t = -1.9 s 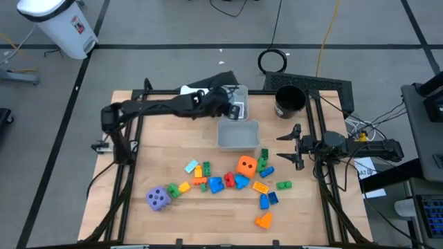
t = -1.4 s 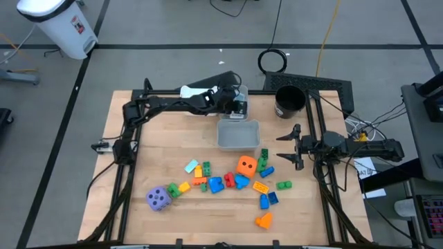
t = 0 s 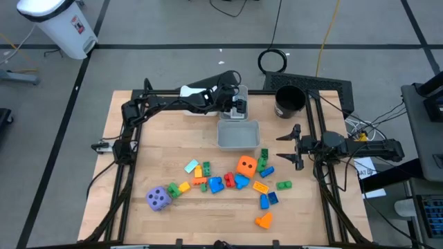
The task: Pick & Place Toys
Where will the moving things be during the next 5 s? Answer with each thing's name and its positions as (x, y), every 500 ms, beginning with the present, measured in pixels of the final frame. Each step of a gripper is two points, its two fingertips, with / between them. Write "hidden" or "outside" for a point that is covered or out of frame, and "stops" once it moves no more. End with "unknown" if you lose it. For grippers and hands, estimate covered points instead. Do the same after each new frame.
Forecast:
robot's left gripper: (235, 103)/(245, 105) (241, 109)/(248, 113) (204, 139)/(210, 151) (174, 173)/(181, 186) (175, 183)/(179, 196) (177, 177)/(181, 190) (167, 182)/(176, 190) (166, 185)/(176, 192) (168, 185)/(175, 190) (182, 179)/(187, 184) (209, 143)/(214, 149)

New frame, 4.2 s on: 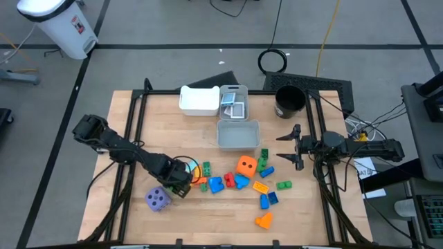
green block: (172, 187) hidden hidden hidden hidden hidden (190, 107) stops
robot's left gripper: (170, 184)/(177, 189) (193, 171)/(198, 177) (208, 119)/(214, 124) (190, 95)/(197, 97) (190, 93)/(198, 95) (198, 95)/(209, 100) (201, 133)/(208, 144) (186, 153)/(194, 162) (184, 162)/(191, 170) (187, 163)/(193, 171) (187, 157)/(193, 165)

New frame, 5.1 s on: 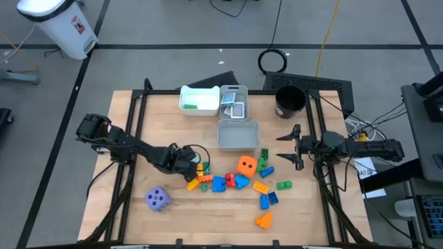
light turquoise block: (195, 160) (195, 160) (196, 154) (198, 125) hidden hidden hidden (206, 104) stops
yellow block: (199, 170) (199, 170) (199, 170) (199, 170) (199, 170) (199, 170) (199, 170) (199, 170) (195, 169) (192, 168) (189, 167)
robot's left gripper: (187, 157)/(193, 166) (188, 158)/(194, 166) (194, 159)/(197, 163) (198, 122)/(202, 126) (191, 102)/(197, 105) (190, 99)/(200, 105) (197, 105)/(207, 113) (211, 147)/(216, 157) (208, 170)/(211, 181) (198, 158)/(203, 166) (195, 157)/(202, 162)

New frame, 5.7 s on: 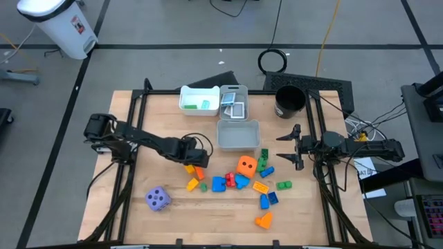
dark green block: hidden hidden hidden hidden (201, 95) hidden hidden (211, 105) stops
robot's left gripper: (190, 157)/(199, 160) (190, 156)/(198, 159) (192, 145)/(197, 148) (200, 104)/(205, 106) (198, 99)/(204, 100) (196, 104)/(201, 105) (194, 102)/(203, 105) (196, 110)/(206, 115) (203, 151)/(208, 162) (204, 167)/(205, 181) (204, 145)/(208, 158)

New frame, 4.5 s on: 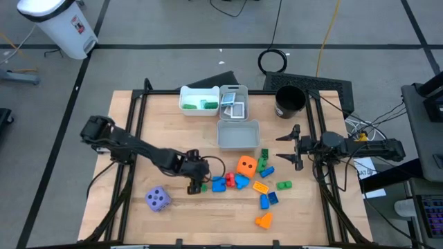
robot's left gripper: (204, 167)/(205, 181) (204, 145)/(208, 158) (197, 150)/(198, 163) (200, 154)/(201, 159) (200, 136)/(202, 141) (198, 102)/(202, 105) (195, 99)/(199, 101) (199, 104)/(206, 111) (191, 150)/(198, 157) (185, 167)/(195, 171) (183, 170)/(194, 172)

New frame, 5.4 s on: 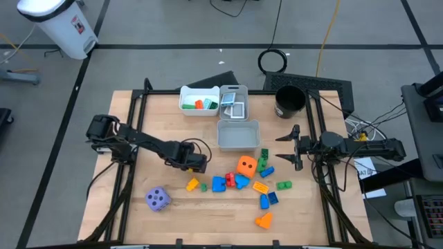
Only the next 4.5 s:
yellow block: (189, 167) hidden hidden (203, 94) (202, 99) (204, 95) stops
robot's left gripper: (184, 164)/(195, 167) (187, 165)/(192, 166) (207, 132)/(211, 134) (200, 99)/(205, 100) (201, 105)/(208, 106) (211, 116)/(217, 121) (202, 171)/(205, 181) (190, 177)/(194, 188) (189, 181)/(194, 191) (193, 179)/(198, 189)

